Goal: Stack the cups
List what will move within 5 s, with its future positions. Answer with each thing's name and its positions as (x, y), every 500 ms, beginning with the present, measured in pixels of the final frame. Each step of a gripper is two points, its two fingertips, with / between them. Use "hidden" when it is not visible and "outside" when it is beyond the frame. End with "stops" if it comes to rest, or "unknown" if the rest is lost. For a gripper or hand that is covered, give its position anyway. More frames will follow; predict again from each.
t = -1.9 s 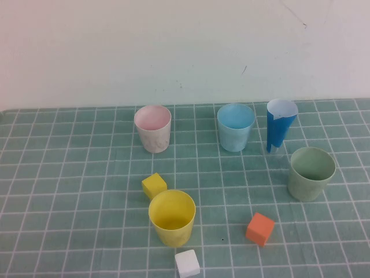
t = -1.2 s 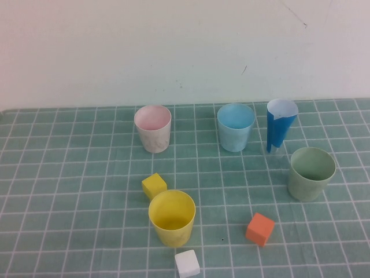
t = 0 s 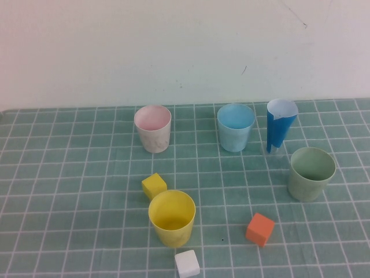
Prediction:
yellow cup: (172, 217) (172, 217) (172, 217) (172, 217) (172, 217) (171, 218) (171, 217) (158, 88) (149, 108) (150, 121) (151, 121)
robot's left gripper: outside outside (33, 146)/(33, 146) (140, 147)/(140, 147) (171, 189)/(179, 193) (146, 193)/(165, 209) (160, 206)/(161, 206) (142, 79)/(143, 80) (136, 96)/(137, 97) (129, 79)/(142, 86) (56, 7)/(57, 7)

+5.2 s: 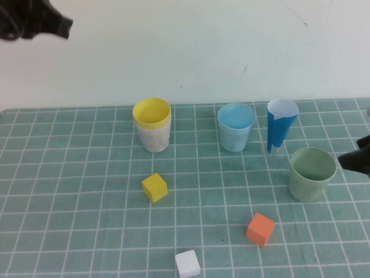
green cup: (311, 173) (310, 173) (301, 170) (246, 92) (238, 97) (237, 107) (236, 120) (236, 120) (206, 89) (166, 67) (156, 91)
light blue cup: (235, 126) (235, 126) (235, 126) (235, 126) (235, 126) (235, 126) (235, 126) (235, 126) (204, 96) (163, 75) (155, 99)
robot's left gripper: (56, 22)/(57, 22) (43, 90)/(43, 90) (34, 149)/(34, 149) (29, 221)/(29, 221) (28, 217)/(28, 217) (30, 214)/(30, 214) (30, 213)/(30, 213) (32, 211)/(32, 211) (32, 209)/(32, 209) (37, 208)/(37, 208) (37, 208)/(37, 208)
robot's right gripper: (344, 162)/(360, 148) (317, 160)/(329, 148) (303, 160)/(304, 159) (244, 73)/(245, 71) (242, 86)/(243, 85) (240, 95)/(242, 91) (222, 105)/(232, 91) (220, 136)/(232, 118) (223, 121)/(225, 119) (150, 82)/(151, 79) (153, 113)/(154, 109)

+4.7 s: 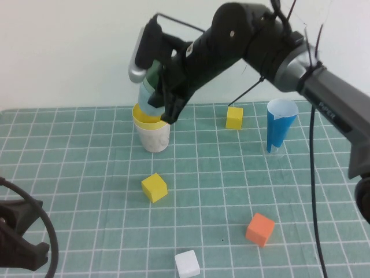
green cup: (159, 81) (155, 97) (151, 111) stops
light blue cup: (157, 90) (154, 105) (152, 116) stops
robot's left gripper: (37, 208)/(37, 208) (39, 213)/(39, 213) (26, 198)/(26, 198) outside outside outside outside outside stops
robot's right gripper: (152, 102)/(152, 99) (151, 118)/(154, 105) (177, 26)/(178, 20) outside outside outside outside outside outside outside outside

